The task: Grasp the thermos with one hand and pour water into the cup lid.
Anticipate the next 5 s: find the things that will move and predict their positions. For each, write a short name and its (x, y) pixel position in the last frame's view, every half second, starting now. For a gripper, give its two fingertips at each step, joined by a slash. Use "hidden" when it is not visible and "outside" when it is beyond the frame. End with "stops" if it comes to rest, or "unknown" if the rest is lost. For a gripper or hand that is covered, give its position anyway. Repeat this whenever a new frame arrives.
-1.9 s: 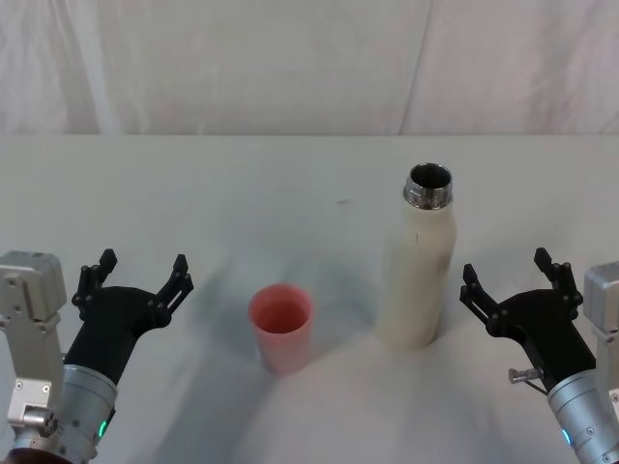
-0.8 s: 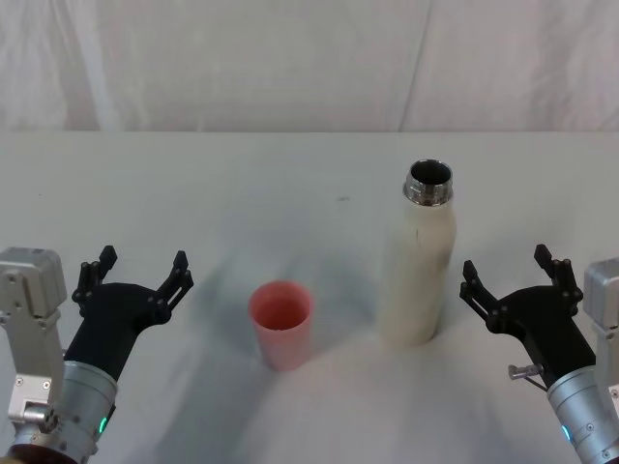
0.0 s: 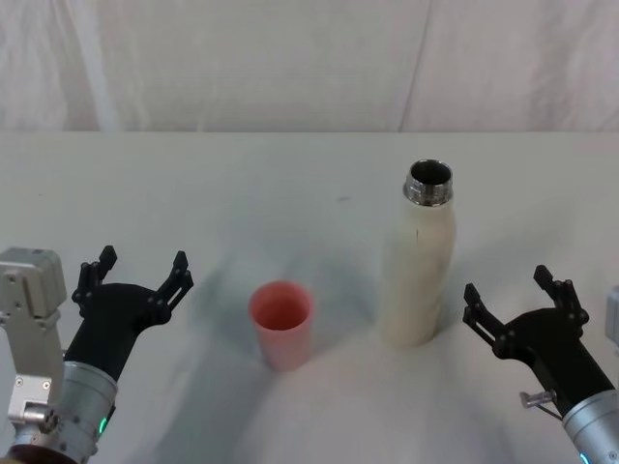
robot's right gripper: (468, 283)/(534, 267) (453, 293)/(518, 273) (435, 296)/(499, 274) (413, 300)/(476, 275) (395, 291)/(456, 267) (392, 278)/(452, 254) (386, 271)/(446, 248) (379, 266)/(439, 242) stops

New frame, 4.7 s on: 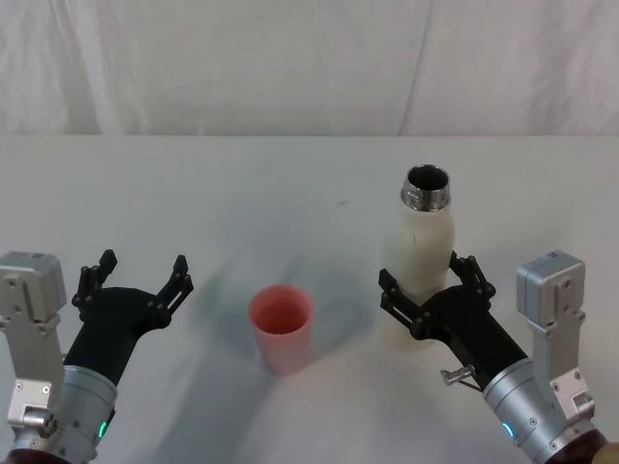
cream thermos bottle: (415, 260) (413, 247) (410, 234) (412, 218) (415, 203) (410, 202) (399, 213) (392, 229) (393, 243) (388, 249) (387, 242)
robot's right gripper: (381, 265)/(438, 243) (375, 263)/(432, 238) (375, 248)/(433, 217) (373, 247)/(430, 207) (385, 226)/(443, 182) (377, 232)/(431, 181) (370, 243)/(418, 187) (364, 258)/(403, 199) (364, 273)/(392, 214) (361, 279)/(384, 221) (356, 279)/(375, 221)

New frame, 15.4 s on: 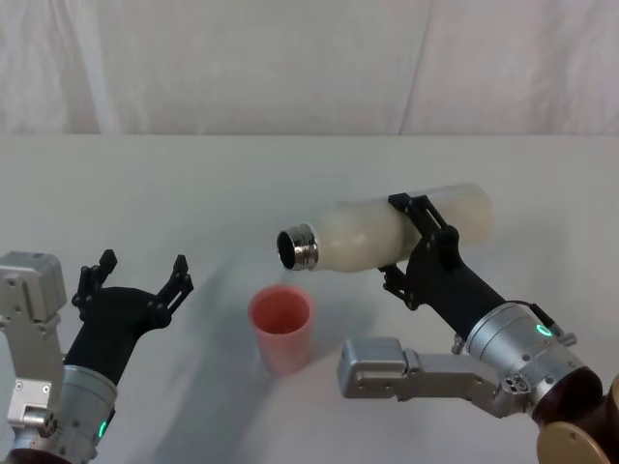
cream thermos bottle: (390, 229) (395, 218) (400, 205) (410, 194) (433, 196) (444, 208) (432, 233) (412, 246) (402, 246) (406, 246) (412, 247)
robot's right gripper: (365, 260)/(382, 203) (366, 247)/(395, 190) (369, 233)/(409, 175) (380, 220)/(435, 169) (393, 216)/(454, 173) (407, 223)/(468, 190) (396, 244)/(455, 215) (376, 258)/(433, 229) (367, 257)/(424, 230) (370, 258)/(426, 231) (378, 258)/(433, 232)

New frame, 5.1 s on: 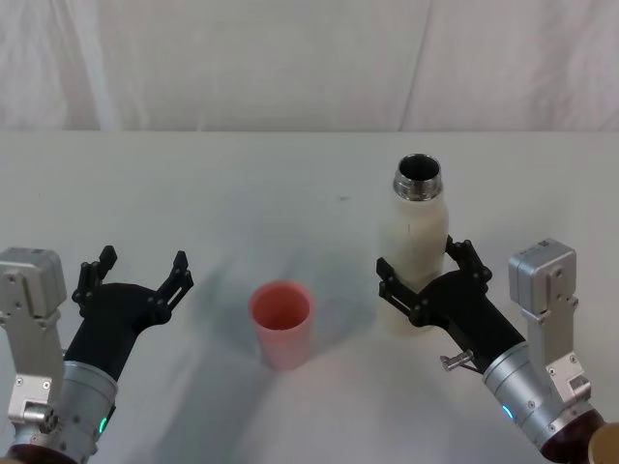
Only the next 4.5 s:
robot's right gripper: (378, 258)/(434, 233) (379, 259)/(434, 233) (377, 260)/(435, 233) (382, 264)/(440, 238) (389, 269)/(448, 242) (400, 278)/(460, 249) (420, 283)/(482, 256) (434, 287)/(497, 262) stops

